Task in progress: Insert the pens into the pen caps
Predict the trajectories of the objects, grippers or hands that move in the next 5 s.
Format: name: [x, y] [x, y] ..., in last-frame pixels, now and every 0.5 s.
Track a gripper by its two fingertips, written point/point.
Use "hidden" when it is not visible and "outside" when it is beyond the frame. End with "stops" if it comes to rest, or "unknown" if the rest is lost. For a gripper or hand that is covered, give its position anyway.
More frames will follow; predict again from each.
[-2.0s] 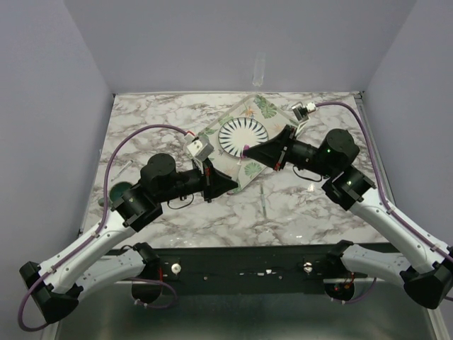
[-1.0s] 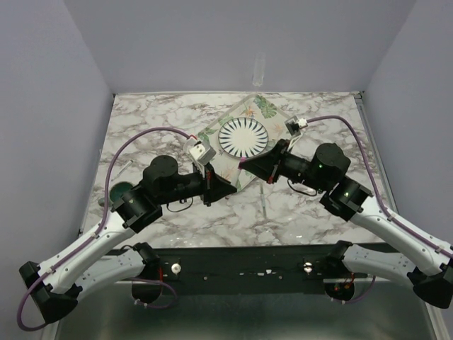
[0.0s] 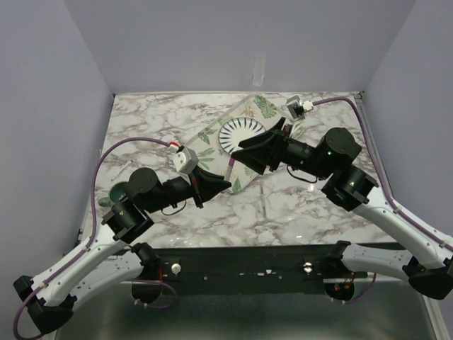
robot's right gripper: [233, 153]/[239, 143] [229, 153]/[231, 149] [232, 157]/[233, 156] [234, 157]/[234, 156] [232, 162]/[233, 161] [235, 163]/[238, 159] [234, 153]/[240, 140] [221, 155]/[226, 144] [220, 157]/[223, 151] [224, 156]/[225, 155] [225, 162]/[225, 161]

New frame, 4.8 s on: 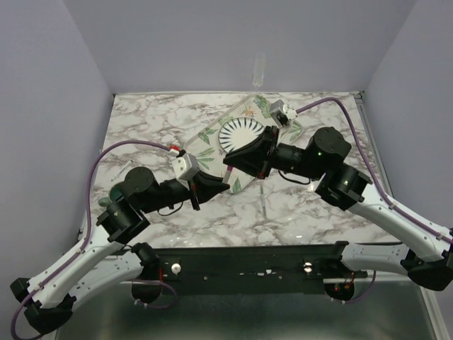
white pen with pink end: [226, 180] [230, 183] [232, 188] [233, 189] [229, 189] [225, 192] [221, 196] [220, 197] [217, 190] [215, 170] [218, 172]
pink pen cap: [229, 167] [233, 172] [236, 178] [238, 178] [235, 179] [231, 183] [227, 188] [224, 189] [221, 182] [216, 159] [218, 160]
robot's left gripper: [229, 182]/[229, 182] [232, 185]/[232, 185] [234, 191]/[234, 191] [234, 190]/[234, 190] [230, 191]/[230, 191] [222, 195]/[222, 195] [222, 198]/[222, 198] [223, 200]/[223, 200] [221, 191]/[221, 191] [221, 173]/[221, 173] [223, 178]/[223, 178]
robot's right gripper: [224, 160]/[224, 159] [228, 166]/[228, 165] [229, 173]/[229, 172] [235, 171]/[235, 171] [231, 173]/[231, 173] [226, 178]/[227, 177] [225, 183]/[226, 182] [217, 188]/[218, 187] [223, 181]/[226, 176] [225, 193]/[232, 177] [208, 177]/[218, 162]

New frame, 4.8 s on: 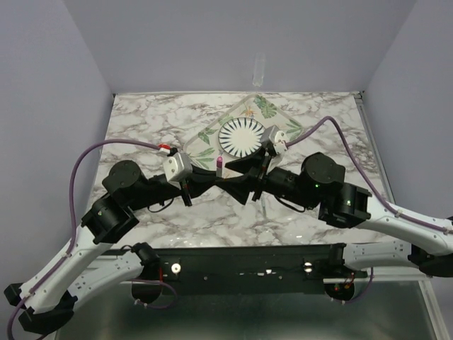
white pen with pink end: [219, 173] [216, 170] [217, 169] [218, 167] [218, 170] [216, 177] [216, 177] [215, 178] [216, 178] [214, 179] [216, 182]
robot's left gripper: [223, 177]/[223, 177] [221, 178]/[221, 178] [221, 177]/[222, 178] [226, 171]/[230, 180] [231, 178]/[231, 179] [228, 181]/[229, 182] [229, 182]/[229, 184] [228, 183]/[229, 185] [229, 184]/[229, 185] stops
robot's right gripper: [216, 180]/[225, 164] [212, 167]/[212, 167] [213, 167]/[213, 167] [212, 166]/[212, 166] [211, 178]/[220, 160] [216, 164]/[226, 144] [207, 164]/[215, 151] [201, 162]/[209, 151] [202, 158]/[207, 149] [202, 158]/[202, 158] [202, 164]/[202, 164]

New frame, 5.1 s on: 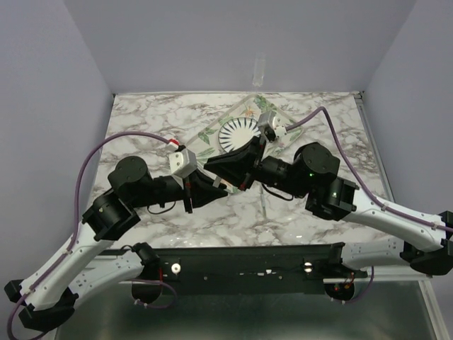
white pen with pink end: [217, 182] [217, 181] [217, 181] [219, 186] [210, 184] [214, 184] [216, 190] [219, 197] [218, 207] stops
pink pen cap: hidden hidden hidden hidden hidden hidden hidden [218, 181] [217, 191] hidden [217, 196]
robot's left gripper: [227, 187]/[227, 189] [228, 188]/[228, 189] [224, 188]/[224, 189] [228, 193]/[228, 195] [216, 192]/[217, 194] [224, 184]/[225, 186] [223, 195]/[224, 196] [222, 205]/[223, 205] [216, 215]/[221, 213] [207, 215]/[222, 211] [198, 173]/[222, 178]
robot's right gripper: [204, 166]/[204, 166] [204, 166]/[205, 165] [203, 168]/[203, 168] [206, 176]/[206, 176] [195, 174]/[195, 174] [207, 163]/[213, 159] [250, 133]/[275, 128] [261, 181]/[286, 176] [266, 187]/[290, 183] [267, 193]/[287, 190] [312, 183]/[329, 189]

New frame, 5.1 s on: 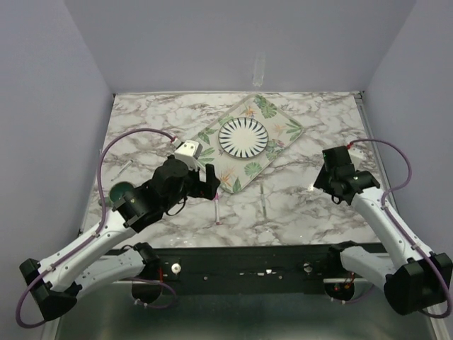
green pen cap: hidden hidden [351, 188] [351, 188] [351, 188] [341, 188] [323, 188] [314, 184] [310, 176] [305, 168] [304, 165]
robot's left gripper: [196, 174]/[219, 181] [187, 179]/[211, 186] [187, 179]/[211, 188] [184, 178]/[209, 186] [182, 177]/[206, 184] [177, 174]/[202, 181] [169, 172]/[195, 175] [155, 157]/[178, 149] [125, 138]/[135, 125] [129, 149]/[128, 135] [127, 160]/[122, 149]
robot's right gripper: [320, 184]/[338, 191] [337, 195]/[348, 205] [349, 180]/[357, 187] [351, 186]/[358, 191] [352, 187]/[357, 190] [351, 187]/[351, 187] [316, 184]/[316, 184] [314, 176]/[314, 176] [308, 164]/[308, 164] [305, 161]/[305, 161] [305, 161]/[305, 161]

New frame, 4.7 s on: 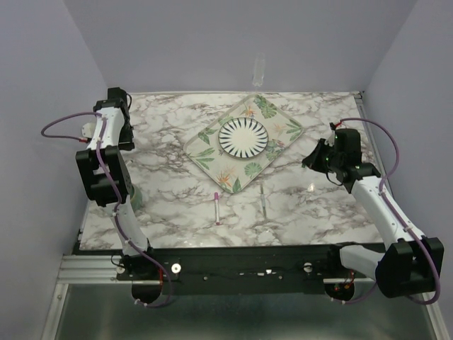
white pen with green tip: [122, 170] hidden hidden hidden hidden [167, 158] [195, 169] [217, 177] [215, 178] stops
green pen cap: [304, 165] [304, 165] [304, 165] [304, 165] [304, 163] [293, 156] [265, 144] [239, 136] [224, 145] [215, 152] [214, 156]
robot's left gripper: [128, 150]/[124, 136] [128, 164]/[122, 153] [129, 168]/[125, 160] [128, 165]/[128, 164] [143, 163]/[143, 162] [178, 158]/[178, 158] [209, 171]/[210, 171] [216, 189]/[216, 190] [215, 189]/[215, 190] stops
robot's right gripper: [305, 161]/[305, 161] [305, 161]/[305, 161] [305, 161]/[305, 161] [305, 161]/[305, 161] [308, 157]/[308, 157] [302, 160]/[302, 160] [265, 149]/[265, 149] [240, 129]/[240, 129] [222, 142]/[222, 142] [215, 146]/[215, 146] [215, 148]/[215, 148]

